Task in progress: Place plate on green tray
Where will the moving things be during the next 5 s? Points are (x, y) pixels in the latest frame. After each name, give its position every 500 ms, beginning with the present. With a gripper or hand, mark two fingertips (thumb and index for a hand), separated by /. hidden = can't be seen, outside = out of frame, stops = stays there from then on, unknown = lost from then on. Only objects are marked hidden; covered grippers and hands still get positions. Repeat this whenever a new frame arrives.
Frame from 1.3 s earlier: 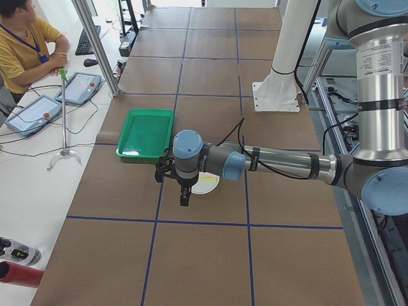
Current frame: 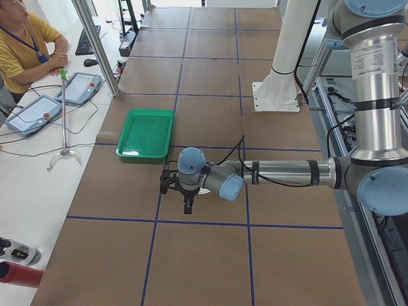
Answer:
white round plate: (203, 180) (201, 180) (200, 179) (199, 179) (198, 177) (191, 162) (174, 132) (161, 127) (149, 131) (142, 133) (142, 133)
black robot gripper: (187, 214)/(188, 210) (192, 210)/(193, 206) (196, 207)/(197, 203) (200, 203)/(201, 199) (200, 198)/(200, 195) (189, 182)/(190, 179) (164, 151)/(166, 148) (155, 141)/(157, 138) (152, 139)/(154, 137) (157, 152)/(159, 149) (174, 184)/(176, 181)

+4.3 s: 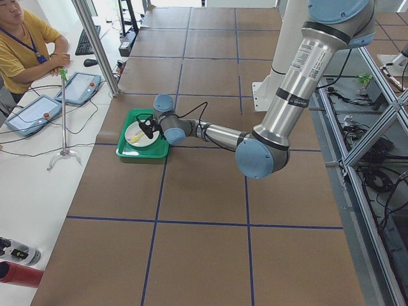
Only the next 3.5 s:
black robot gripper: (150, 138)/(152, 136) (167, 170)/(169, 167) (184, 202)/(185, 199) (178, 220)/(179, 217) (181, 217)/(182, 213) (180, 209)/(180, 205) (176, 200)/(177, 196) (173, 193)/(174, 189)
person's right-side hand: (54, 66)/(55, 75) (54, 66)/(55, 75) (54, 66)/(55, 75) (54, 66)/(55, 75) (43, 62)/(48, 67) outside outside outside

